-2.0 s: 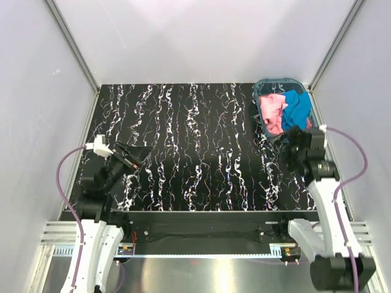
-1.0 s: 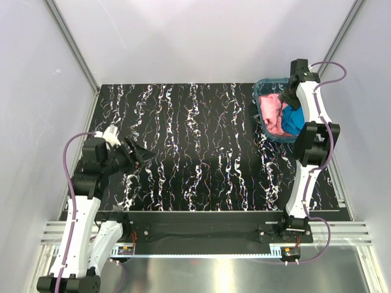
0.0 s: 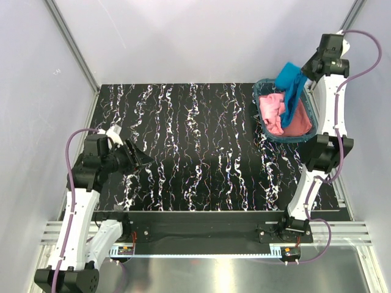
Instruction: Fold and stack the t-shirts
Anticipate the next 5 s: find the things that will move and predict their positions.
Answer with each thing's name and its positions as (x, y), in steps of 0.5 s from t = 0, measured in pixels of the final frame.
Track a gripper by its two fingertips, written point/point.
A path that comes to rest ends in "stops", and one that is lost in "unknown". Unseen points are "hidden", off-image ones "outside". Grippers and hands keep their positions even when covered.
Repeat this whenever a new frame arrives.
blue t-shirt: (291, 91) (295, 70) (260, 97) (205, 189) (205, 189) (204, 187) (199, 167) (217, 128) (193, 157) (195, 165) (195, 165)
robot's left gripper: (145, 164)/(153, 159) (144, 164)/(152, 160) (141, 163)/(150, 158) (136, 170)/(146, 165) (173, 184)/(183, 182) (177, 179)/(188, 177) (153, 161)/(170, 158) (122, 149)/(138, 148) (120, 151)/(138, 149) (164, 169)/(180, 166) (179, 178)/(186, 176)
robot's right gripper: (306, 73)/(306, 73) (320, 33)/(320, 33) (229, 41)/(231, 45) (222, 148)/(227, 150) (243, 200)/(251, 205) (237, 206)/(239, 208) (214, 146)/(214, 146) (214, 70)/(214, 70) (193, 70)/(194, 72) (231, 123)/(241, 127) (208, 156)/(215, 156)

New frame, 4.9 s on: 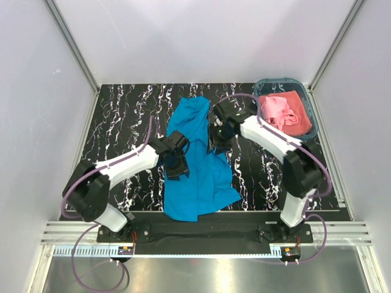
blue t-shirt: (195, 165) (195, 162) (168, 144) (168, 144) (170, 144) (181, 140) stops
robot's left gripper: (180, 179)/(187, 176) (172, 169)/(178, 167) (148, 140)/(155, 138) (144, 148)/(156, 145) (150, 162)/(162, 159) (136, 153)/(151, 151) (130, 167)/(147, 162) (133, 177)/(148, 170) (134, 176)/(150, 170) (134, 179)/(150, 173) (135, 181)/(152, 173)
robot's right gripper: (208, 153)/(215, 153) (209, 162)/(216, 162) (176, 179)/(185, 181) (200, 110)/(208, 112) (216, 122)/(223, 125) (230, 139)/(241, 141) (196, 133)/(199, 133) (200, 131)/(205, 132) (198, 133)/(203, 133) (199, 134)/(201, 134) (207, 129)/(207, 129)

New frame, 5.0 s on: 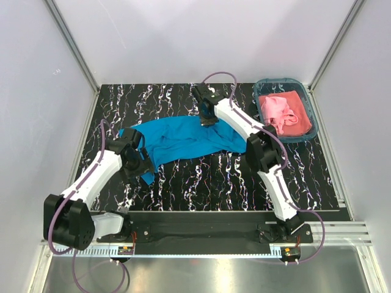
blue t-shirt: (181, 140) (181, 140) (181, 140) (181, 140) (181, 140) (181, 140) (181, 140) (180, 134) (178, 120) (188, 127) (208, 160)
robot's left gripper: (136, 182)/(152, 174) (143, 193)/(149, 188) (144, 188)/(151, 182) (145, 185)/(149, 181) (144, 178)/(145, 178) (139, 181)/(146, 175) (142, 183)/(149, 178) (143, 173)/(143, 173) (104, 118)/(104, 118) (53, 119)/(53, 119) (43, 115)/(43, 115)
robot's right gripper: (208, 127)/(208, 127) (221, 126)/(221, 126) (221, 129)/(221, 129) (221, 130)/(221, 130) (220, 129)/(220, 129) (220, 129)/(220, 129) (220, 129)/(220, 129) (222, 125)/(222, 125) (255, 79)/(255, 79) (348, 60)/(348, 60) (352, 59)/(352, 59)

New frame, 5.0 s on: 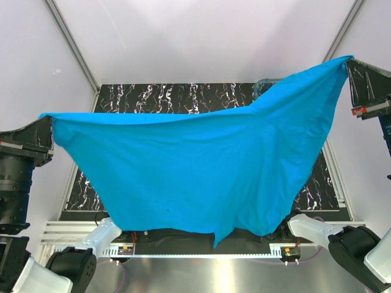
blue t-shirt: (208, 161) (202, 140) (191, 119) (192, 130) (193, 168) (184, 176) (180, 157) (180, 147) (180, 150) (179, 155) (179, 156)
robot's left gripper: (46, 113)/(46, 113) (61, 89)/(61, 89) (57, 81)/(57, 81) (11, 117)/(11, 117) (71, 105)/(71, 105) (112, 132)/(112, 132) (114, 114)/(114, 114) (114, 113)/(114, 113) (115, 115)/(115, 115) (113, 120)/(113, 120) (113, 131)/(113, 131)
robot's right gripper: (352, 56)/(352, 56) (306, 30)/(306, 30) (295, 28)/(295, 28) (361, 52)/(361, 52) (277, 57)/(277, 57) (222, 98)/(222, 98) (222, 78)/(222, 78) (223, 77)/(223, 77) (227, 86)/(227, 86) (227, 108)/(227, 108) (231, 118)/(231, 118)

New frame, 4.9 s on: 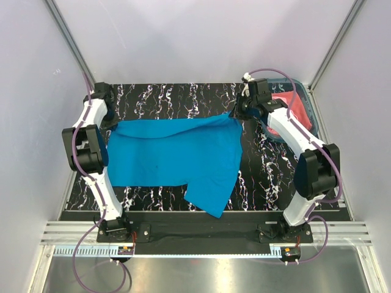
robot's left gripper: (113, 130)/(113, 130) (104, 137)/(114, 134) (109, 125)/(113, 123) (119, 137)/(121, 136) (116, 140)/(122, 137) (123, 141)/(133, 135) (128, 152)/(137, 146) (128, 152)/(137, 146) (127, 151)/(137, 146) (124, 152)/(135, 147) (124, 145)/(134, 140)
robot's right gripper: (230, 116)/(230, 116) (229, 132)/(233, 133) (227, 113)/(231, 114) (228, 122)/(230, 122) (235, 116)/(244, 117) (205, 123)/(211, 124) (210, 127)/(214, 128) (211, 129)/(211, 129) (212, 132)/(212, 132) (192, 156)/(200, 159) (224, 131)/(233, 132)

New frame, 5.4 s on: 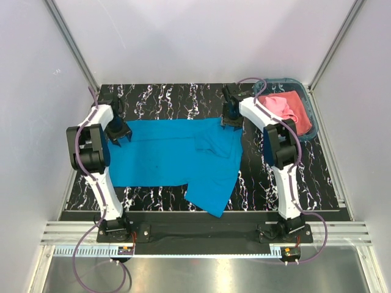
blue t-shirt: (179, 157) (180, 144) stops
robot's left gripper: (121, 145)/(129, 141) (123, 133)/(132, 127) (107, 135)/(121, 125) (107, 175)/(119, 165) (110, 178)/(121, 167) (109, 176)/(120, 166) (107, 174)/(117, 164) (101, 173)/(105, 167) (105, 174)/(109, 167) (107, 172)/(108, 171) (102, 171)/(102, 171)
robot's right gripper: (226, 128)/(235, 130) (226, 112)/(235, 113) (231, 106)/(248, 107) (227, 186)/(237, 187) (222, 190)/(230, 193) (220, 189)/(226, 193) (224, 190)/(227, 192) (227, 193)/(227, 193) (228, 193)/(228, 193) (229, 193)/(229, 193) (234, 173)/(234, 173)

